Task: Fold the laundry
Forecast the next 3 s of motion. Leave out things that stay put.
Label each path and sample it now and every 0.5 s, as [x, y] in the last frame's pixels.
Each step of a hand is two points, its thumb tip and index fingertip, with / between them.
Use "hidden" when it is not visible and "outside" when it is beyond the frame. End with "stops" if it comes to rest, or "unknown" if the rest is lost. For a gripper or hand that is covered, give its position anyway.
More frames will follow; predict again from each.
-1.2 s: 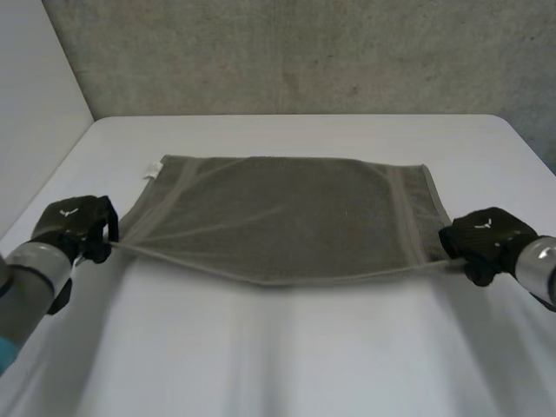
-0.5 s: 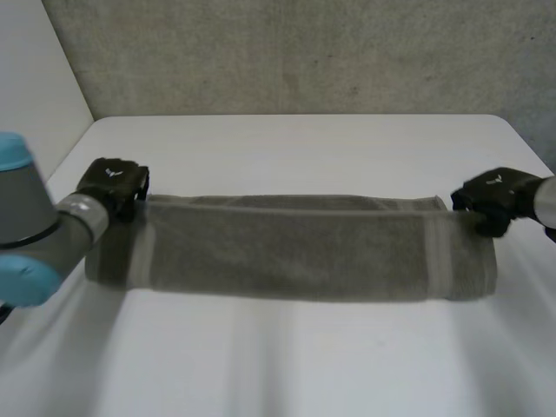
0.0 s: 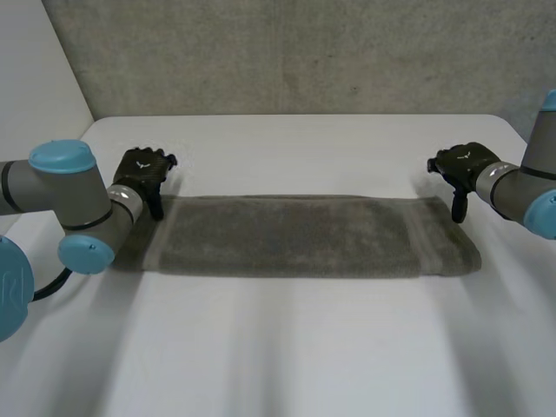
gray towel: [291, 236] [291, 236] [291, 236] [344, 243] [296, 245] [297, 248] [279, 247]
left hand: [159, 217]/[175, 162] [156, 216]/[162, 138] [154, 234]/[151, 152] [154, 237]/[151, 154] [154, 239]/[152, 157] [159, 243]/[158, 162] [162, 229]/[160, 143]
right hand: [458, 220]/[430, 169] [465, 235]/[438, 166] [457, 280]/[441, 248] [492, 241]/[484, 224] [233, 239]/[218, 220] [328, 274]/[311, 252] [289, 270]/[271, 251]

